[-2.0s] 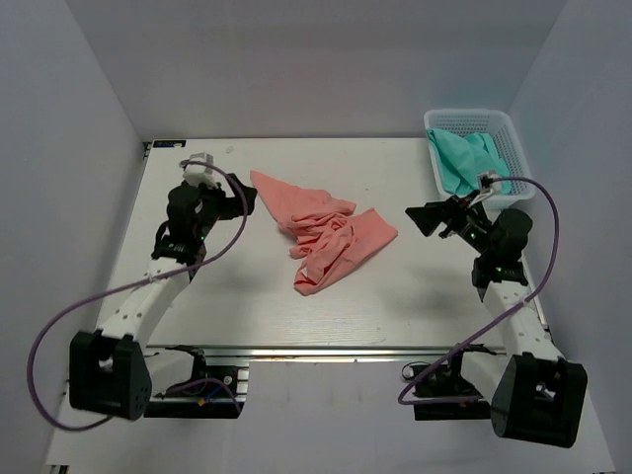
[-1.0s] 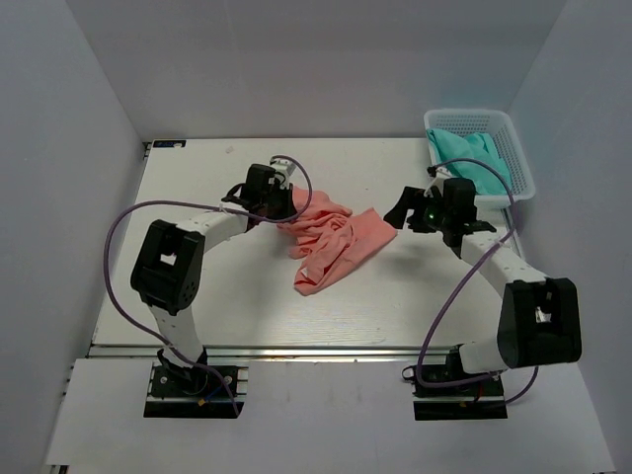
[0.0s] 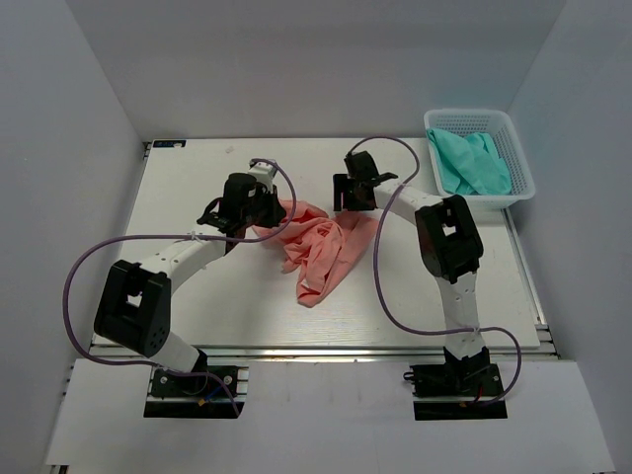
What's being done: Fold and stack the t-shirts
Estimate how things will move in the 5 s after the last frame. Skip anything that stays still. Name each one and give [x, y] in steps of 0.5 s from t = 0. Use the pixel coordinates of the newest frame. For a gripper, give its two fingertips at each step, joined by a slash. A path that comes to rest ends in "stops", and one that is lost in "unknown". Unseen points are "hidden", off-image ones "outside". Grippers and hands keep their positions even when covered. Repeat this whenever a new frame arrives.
salmon pink t-shirt: [320, 243] [319, 242] [318, 178] [363, 173] [342, 231] [315, 260] [313, 263] [314, 244] [328, 225] stops
robot's left gripper: [286, 213]/[286, 213] [281, 206]/[281, 206] [228, 138]/[228, 138] [165, 125]/[165, 125] [204, 152]/[204, 152] [206, 224]/[237, 216] [219, 243]/[250, 235] [225, 254]/[255, 247] [218, 263]/[248, 254] [224, 273]/[246, 265] [231, 267]/[244, 262]
robot's right gripper: [337, 209]/[357, 209] [362, 208]/[362, 208] [456, 110]/[456, 110] [566, 81]/[566, 81] [470, 91]/[470, 91] [357, 176]/[386, 172] [329, 251]/[351, 245] [331, 234]/[354, 235] [346, 184]/[369, 181] [346, 213]/[372, 204] [343, 247]/[370, 232]

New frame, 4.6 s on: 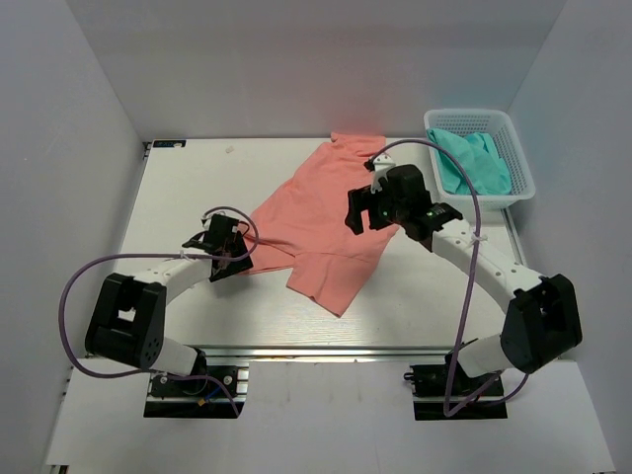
salmon pink t-shirt: [330, 222] [330, 222] [330, 222] [331, 217] [330, 206] [321, 185] [330, 172] [337, 214] [304, 261] [322, 252] [319, 235]
robot's left gripper: [225, 274]/[246, 266] [238, 263]/[242, 261] [242, 265]/[242, 265] [241, 267]/[241, 267] [227, 227]/[227, 227] [184, 155]/[184, 155] [113, 120]/[113, 120] [39, 119]/[39, 119] [190, 134]/[190, 134] [223, 177]/[223, 177] [222, 172]/[222, 172]
robot's right gripper: [346, 221]/[372, 211] [339, 264]/[363, 246] [326, 324]/[342, 300] [333, 303]/[333, 303] [339, 224]/[339, 224] [421, 115]/[421, 115] [532, 30]/[532, 30] outside [413, 102]/[413, 102] [396, 140]/[396, 140] [392, 150]/[392, 150]

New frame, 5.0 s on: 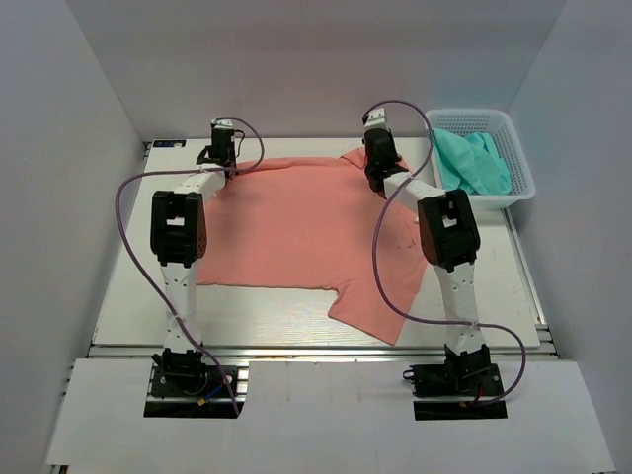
salmon pink t-shirt: [319, 235] [319, 245] [318, 248] [319, 251] stops
robot's left gripper: [222, 170]/[222, 170] [217, 178]/[217, 178] [218, 165]/[218, 165] [210, 197]/[231, 207] [201, 159]/[232, 162] [224, 224]/[251, 220] [222, 247]/[249, 241] stops
robot's right gripper: [391, 148]/[391, 148] [411, 171]/[411, 171] [411, 204]/[411, 204] [407, 239]/[410, 238] [389, 219]/[410, 216] [342, 236]/[358, 230] [361, 230]/[377, 227] [366, 227]/[366, 227] [362, 223]/[362, 223] [369, 226]/[372, 225] [361, 228]/[361, 228]

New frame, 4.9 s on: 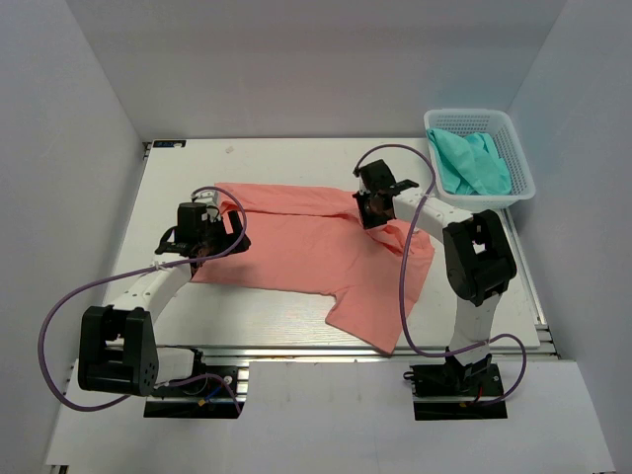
salmon pink t-shirt: [317, 253] [317, 253] [317, 253] [316, 256] [314, 260] [310, 263] [309, 260] [318, 233] [324, 224] stops
robot's left gripper: [222, 248]/[249, 242] [222, 248]/[249, 242] [226, 212]/[253, 207] [241, 188]/[265, 184] [224, 215]/[251, 211] [216, 221]/[243, 215] [215, 225]/[241, 217] [226, 197]/[250, 191] [211, 200]/[237, 194] [203, 224]/[230, 219] [203, 215]/[216, 213]
robot's right gripper: [366, 226]/[366, 226] [335, 236]/[343, 235] [342, 217]/[362, 214] [342, 246]/[359, 245] [345, 241]/[362, 239] [347, 221]/[364, 221] [355, 237]/[370, 243] [364, 204]/[378, 211] [374, 203]/[390, 207] stops

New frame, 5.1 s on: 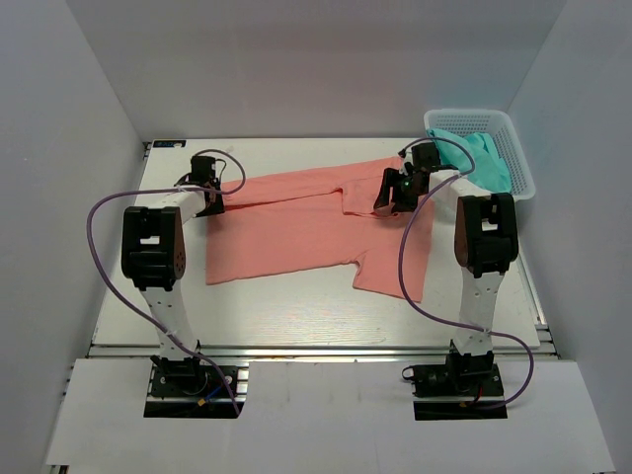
robot's left gripper: [202, 214]/[214, 212] [196, 210]/[208, 208] [216, 186]/[228, 183] [220, 213]/[231, 210] [210, 204]/[236, 196] [196, 254]/[221, 236] [195, 296]/[217, 274] [211, 276]/[211, 276] [214, 269]/[214, 269] [215, 272]/[215, 272] [216, 253]/[216, 253]
robot's right gripper: [376, 207]/[393, 211] [376, 207]/[393, 211] [376, 209]/[393, 212] [377, 210]/[393, 213] [375, 203]/[399, 204] [402, 219]/[430, 229] [415, 260]/[442, 274] [414, 274]/[441, 288] [409, 287]/[430, 297] [404, 290]/[404, 290] [395, 239]/[395, 239]

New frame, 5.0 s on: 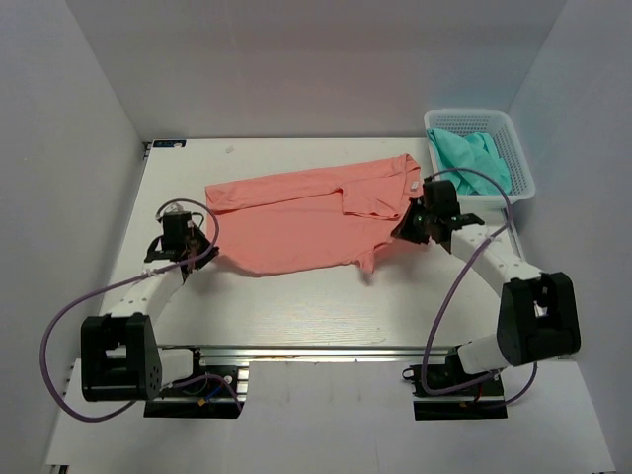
salmon pink t-shirt: [323, 217] [322, 207] [320, 203] [320, 202] [320, 202] [320, 203] [312, 233] [308, 251] [308, 251] [314, 224] [319, 219]
robot's left gripper: [215, 251]/[215, 251] [208, 232]/[208, 232] [202, 223]/[202, 223] [196, 227]/[209, 215] [191, 213]/[212, 195] [227, 197]/[245, 184] [276, 289]/[292, 281] [289, 289]/[304, 292] [248, 277]/[274, 274] [255, 292]/[281, 288] [270, 300]/[294, 299]
robot's right gripper: [394, 234]/[394, 234] [391, 187]/[391, 187] [390, 166]/[390, 166] [383, 162]/[385, 162] [369, 159]/[392, 167] [365, 195]/[387, 202] [323, 171]/[340, 176] [305, 172]/[324, 171] [303, 247]/[327, 243] [309, 211]/[332, 212] [329, 203]/[353, 198]

